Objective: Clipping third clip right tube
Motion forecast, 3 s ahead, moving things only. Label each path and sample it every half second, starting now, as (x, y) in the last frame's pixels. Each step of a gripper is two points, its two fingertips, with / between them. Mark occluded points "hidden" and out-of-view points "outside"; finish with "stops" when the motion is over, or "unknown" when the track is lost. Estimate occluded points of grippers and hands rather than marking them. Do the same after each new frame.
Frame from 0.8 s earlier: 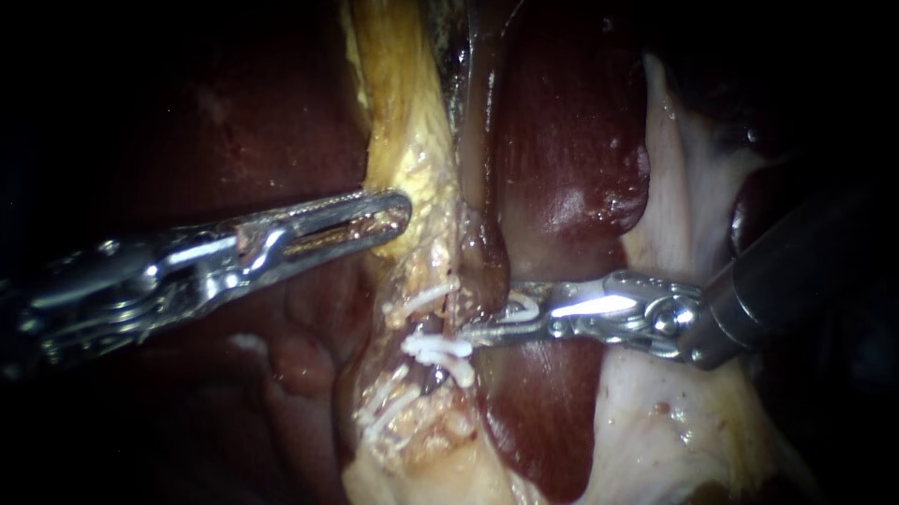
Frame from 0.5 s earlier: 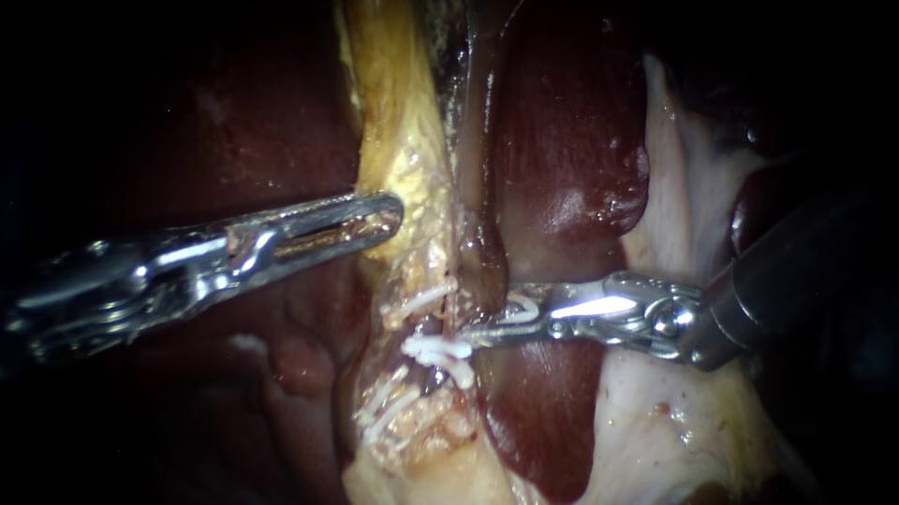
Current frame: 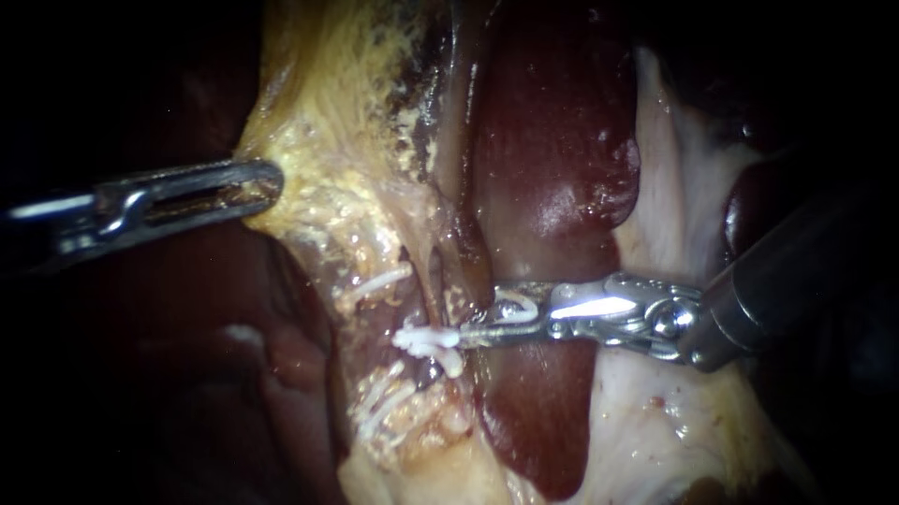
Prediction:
white surgical clip: (501, 310) (548, 311) (518, 306) (488, 300) (459, 302) (435, 305) (434, 307)
right gripper: (468, 288)/(454, 338) (513, 290)/(497, 337) (483, 283)/(469, 332) (454, 276)/(440, 328) (424, 278)/(409, 329) (400, 282)/(385, 332) (398, 286)/(386, 337)

